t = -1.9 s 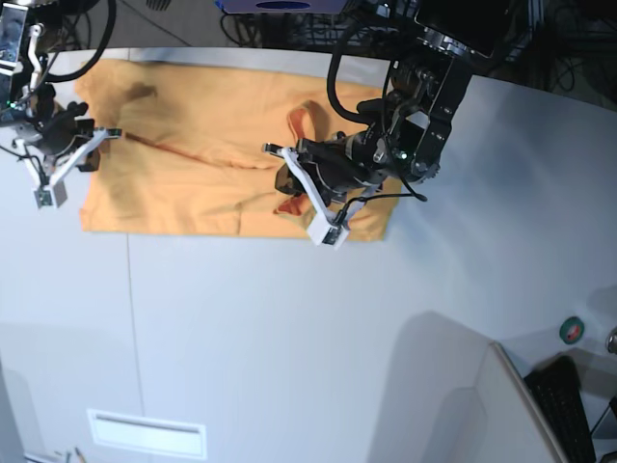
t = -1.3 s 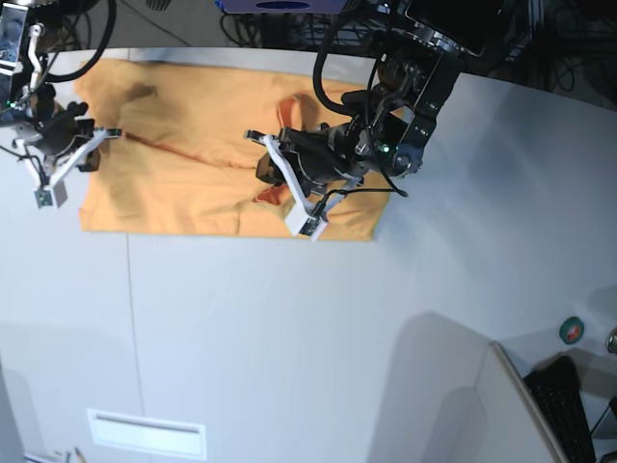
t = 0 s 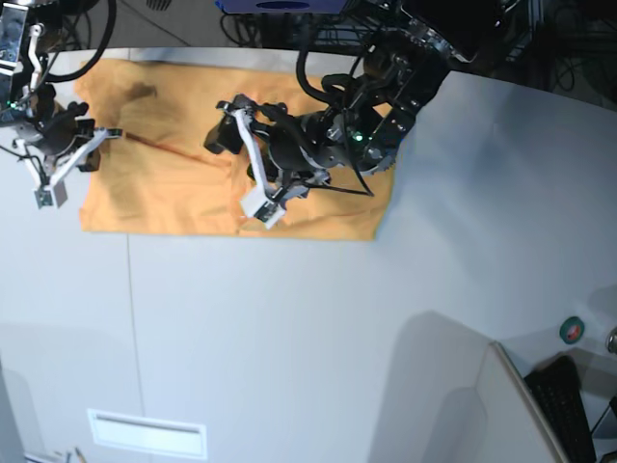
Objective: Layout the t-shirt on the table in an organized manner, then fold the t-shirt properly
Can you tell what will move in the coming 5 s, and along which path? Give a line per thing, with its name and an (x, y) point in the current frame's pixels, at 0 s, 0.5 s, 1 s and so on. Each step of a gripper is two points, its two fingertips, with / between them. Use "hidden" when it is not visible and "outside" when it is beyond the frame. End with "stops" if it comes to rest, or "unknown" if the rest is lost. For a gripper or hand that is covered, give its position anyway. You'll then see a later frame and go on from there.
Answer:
orange t-shirt: (236, 151) (236, 151) (236, 151) (236, 151) (237, 151) (238, 151) (231, 151) (216, 153) (192, 165) (200, 169) (208, 172)
robot's left gripper: (245, 170)/(210, 145) (267, 204)/(266, 204) (238, 212)/(238, 212) (274, 155)/(274, 155) (391, 171)/(391, 171) (431, 165)/(431, 165) (361, 185)/(361, 185) (357, 187)/(356, 187) (323, 197)/(323, 197) (275, 202)/(275, 202) (276, 200)/(276, 200)
robot's right gripper: (93, 175)/(93, 175) (94, 183)/(94, 183) (93, 182)/(93, 182) (91, 182)/(91, 182) (63, 195)/(50, 186) (94, 161)/(69, 147) (129, 155)/(103, 145) (118, 157)/(117, 156) (83, 190)/(81, 190) (136, 212)/(133, 212) (209, 202)/(207, 203)

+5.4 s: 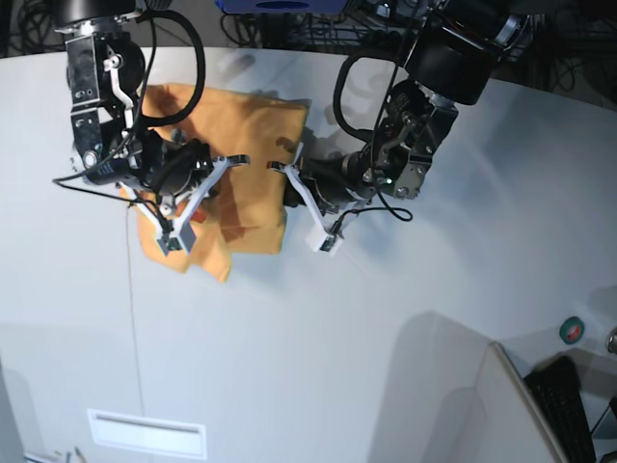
orange t-shirt: (214, 176) (208, 172) (204, 172) (205, 172) (207, 171) (208, 171) (209, 171) (209, 171) (214, 172) (225, 174) (229, 174)
robot's left gripper: (283, 200)/(283, 200) (389, 193)/(389, 193) (463, 202)/(462, 202) (464, 201)/(464, 201) (466, 195)/(466, 195) (473, 193)/(472, 193) (472, 193)/(472, 193) (472, 192)/(472, 192) (470, 194)/(470, 194) (451, 188)/(451, 188) (450, 189)/(450, 189)
robot's right gripper: (213, 197)/(211, 197) (248, 197)/(211, 200) (229, 238)/(218, 240) (124, 221)/(124, 221) (249, 139)/(249, 139) (202, 203)/(202, 203) (216, 215)/(188, 216) (205, 214)/(183, 215) (216, 233)/(215, 233) (275, 261)/(274, 261) (334, 279)/(298, 286)

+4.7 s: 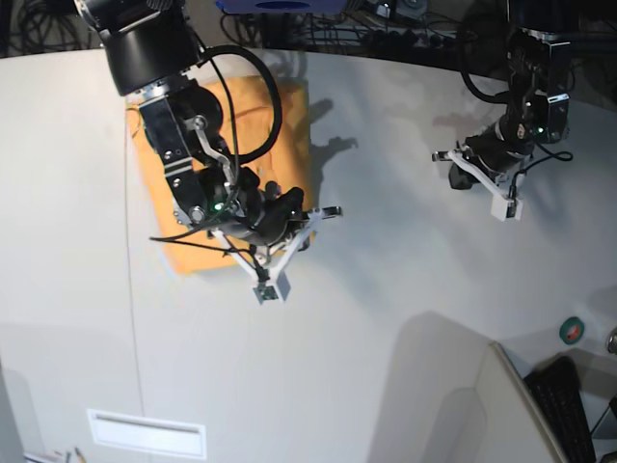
orange t-shirt: (228, 174) (229, 174) (231, 174) (234, 172) (251, 166) (268, 168) (254, 169) (247, 171) (242, 178) stops
robot's left gripper: (451, 188)/(451, 188) (432, 188)/(432, 188) (349, 186)/(293, 170) (311, 181)/(259, 174) (339, 205)/(334, 203) (292, 213)/(292, 207) (241, 227)/(243, 221) (227, 222)/(229, 216) (213, 266)/(219, 233) (230, 321)/(230, 320) (286, 152)/(286, 152)
robot's right gripper: (300, 250)/(299, 251) (280, 277)/(261, 282) (125, 228)/(125, 228) (91, 208)/(91, 208) (44, 182)/(44, 182) (58, 166)/(58, 166) (64, 158)/(64, 158) (73, 157)/(73, 157) (73, 157)/(73, 157) (80, 164)/(80, 164) (165, 140)/(165, 140)

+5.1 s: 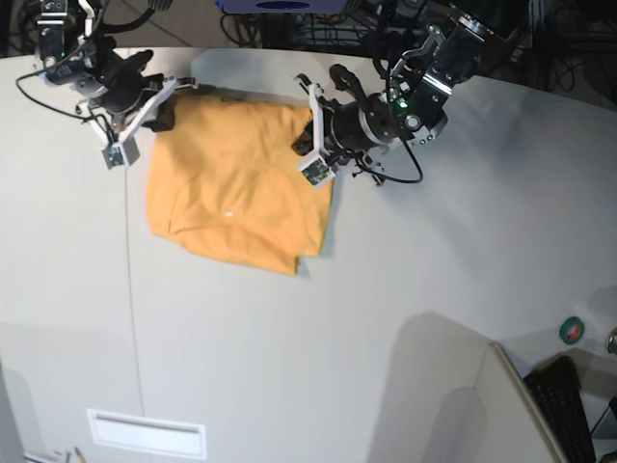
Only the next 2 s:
robot's left gripper: (292, 148)/(292, 148) (291, 146)/(291, 146) (378, 62)/(378, 62) outside outside
robot's right gripper: (167, 135)/(166, 135) (163, 127)/(163, 127) (128, 20)/(127, 20) outside outside

